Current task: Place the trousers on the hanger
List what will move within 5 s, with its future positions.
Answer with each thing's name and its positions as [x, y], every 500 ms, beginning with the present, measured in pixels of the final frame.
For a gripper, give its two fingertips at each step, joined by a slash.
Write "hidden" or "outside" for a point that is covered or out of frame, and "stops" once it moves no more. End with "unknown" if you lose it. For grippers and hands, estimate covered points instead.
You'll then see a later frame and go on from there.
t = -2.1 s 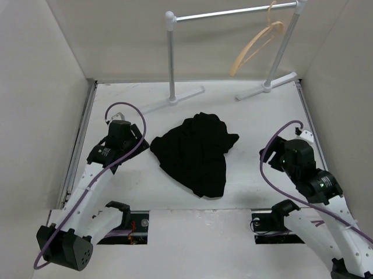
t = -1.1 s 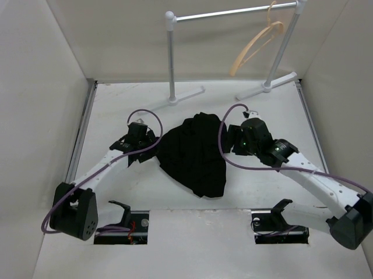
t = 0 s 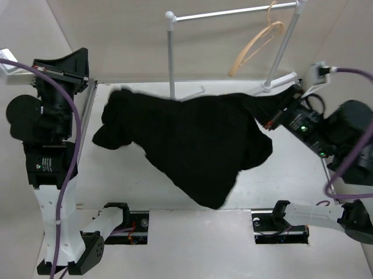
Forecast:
black trousers: [192, 135] [185, 146] [185, 147] [188, 144] [192, 140] [189, 135] [192, 133] [195, 132] [195, 132] [189, 134] [187, 142]
robot's left gripper: [86, 48]/[87, 46] [142, 123]/[148, 119] [115, 161]/[123, 150] [118, 151]/[119, 149] [68, 100]/[69, 98] [65, 89]/[65, 87] [121, 101]/[131, 94] [168, 179]/[182, 176] [187, 178]/[189, 178] [111, 134]/[113, 133] [102, 166]/[108, 159]
robot's right gripper: [239, 95]/[239, 95] [241, 127]/[252, 134] [255, 164]/[265, 173] [260, 163]/[260, 163] [284, 133]/[284, 133] [274, 106]/[274, 106] [264, 93]/[272, 103] [265, 140]/[272, 148] [260, 138]/[263, 142] [279, 117]/[279, 117] [288, 123]/[295, 133]

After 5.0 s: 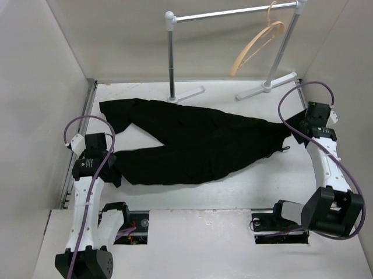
black trousers: [186, 142] [185, 146] [185, 147] [186, 144] [186, 143] [186, 143] [187, 144] [191, 149] stops
robot's left gripper: [102, 166]/[108, 159] [103, 168]/[113, 157] [116, 172]/[117, 171] [92, 162]/[102, 148] [101, 174]/[108, 163] [105, 159]/[106, 158] [101, 157]/[102, 156] [102, 168]/[109, 157] [106, 179]/[107, 177] [100, 173]/[104, 163] [100, 163]/[101, 162]
robot's right gripper: [288, 123]/[295, 133] [255, 146]/[256, 147] [234, 169]/[247, 175] [230, 167]/[243, 174] [259, 153]/[265, 160] [267, 157]/[276, 168] [273, 159]/[273, 159] [280, 162]/[290, 176] [247, 161]/[258, 167] [237, 166]/[249, 171] [234, 166]/[245, 170]

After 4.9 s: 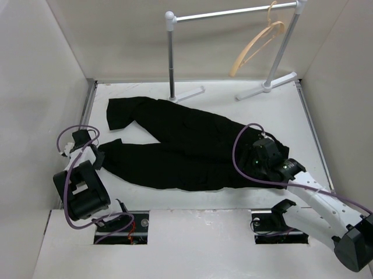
robot's left gripper: [100, 166]/[101, 163] [99, 122]/[99, 120] [89, 183]/[94, 172] [106, 150]/[112, 140] [116, 131]/[120, 122] [102, 126]/[102, 125] [89, 128]/[90, 121] [112, 121]/[117, 112] [133, 137]/[139, 129] [129, 143]/[138, 135] [135, 148]/[143, 141]
robot's right gripper: [234, 166]/[245, 170] [233, 164]/[244, 169] [231, 165]/[244, 170] [234, 175]/[241, 177] [241, 165]/[253, 173] [255, 172]/[257, 174] [265, 144]/[275, 154] [277, 135]/[284, 143] [281, 131]/[281, 131] [283, 101]/[288, 110] [289, 142]/[293, 150]

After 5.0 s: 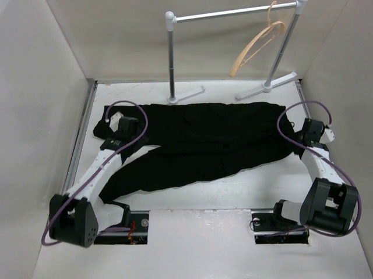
black trousers: [192, 142] [192, 142] [192, 142] [195, 137] [194, 137] [194, 137] [191, 133] [188, 128] [190, 126] [193, 123] [192, 123]
robot's left gripper: [136, 146]/[145, 139] [124, 183]/[130, 173] [118, 188]/[123, 177] [112, 151]/[116, 145] [99, 164]/[103, 154] [108, 167]/[111, 159] [93, 142]/[94, 141] [81, 124]/[82, 123] [97, 101]/[98, 100] [104, 95]/[109, 88] [98, 109]/[102, 101]
robot's right gripper: [290, 138]/[293, 145] [290, 146]/[293, 155] [291, 148]/[291, 148] [293, 150]/[293, 150] [287, 152]/[287, 152] [286, 151]/[286, 151] [289, 148]/[289, 148] [290, 144]/[290, 144] [287, 129]/[287, 129] [280, 114]/[284, 123] [275, 116]/[275, 116]

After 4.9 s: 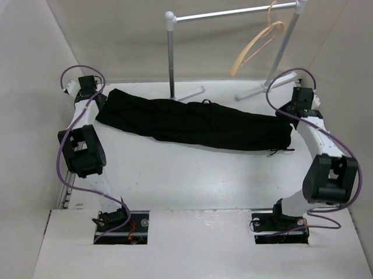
robot's left gripper: [98, 109]/[102, 102] [114, 113]/[117, 105] [112, 106]/[113, 104] [100, 101]/[101, 99] [104, 100]/[105, 99] [92, 87]/[93, 85] [102, 96]/[103, 95] [98, 110]/[104, 101] [123, 112]/[129, 105] [124, 100]/[126, 97] [113, 106]/[120, 94]
robot's right gripper: [278, 114]/[278, 115] [251, 137]/[255, 141] [245, 137]/[254, 144] [245, 138]/[256, 147] [248, 136]/[258, 145] [248, 136]/[257, 144] [247, 136]/[256, 143] [255, 132]/[256, 133] [259, 129]/[266, 136] [262, 142]/[269, 153] [264, 148]/[265, 149]

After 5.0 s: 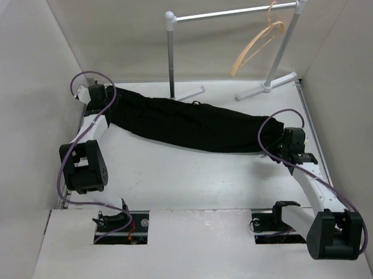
black trousers: [194, 124] [194, 124] [191, 133] [187, 150] [186, 150] [186, 149] [217, 146] [219, 147] [201, 148] [196, 148] [196, 149]
robot's left gripper: [111, 109]/[117, 97] [118, 122]/[120, 114] [111, 139]/[111, 138] [100, 166]/[105, 155] [134, 143]/[142, 135] [142, 144]/[151, 136] [155, 139]/[165, 133] [147, 133]/[159, 125] [119, 142]/[129, 130] [122, 144]/[132, 133] [158, 135]/[168, 130]
robot's right gripper: [264, 149]/[265, 150] [261, 149]/[266, 157] [268, 152]/[268, 152] [271, 158]/[276, 170] [281, 157]/[288, 173] [282, 153]/[283, 156] [316, 126]/[316, 128] [286, 106]/[287, 108] [185, 106]/[188, 106] [164, 143]/[178, 142] [225, 157]/[226, 157]

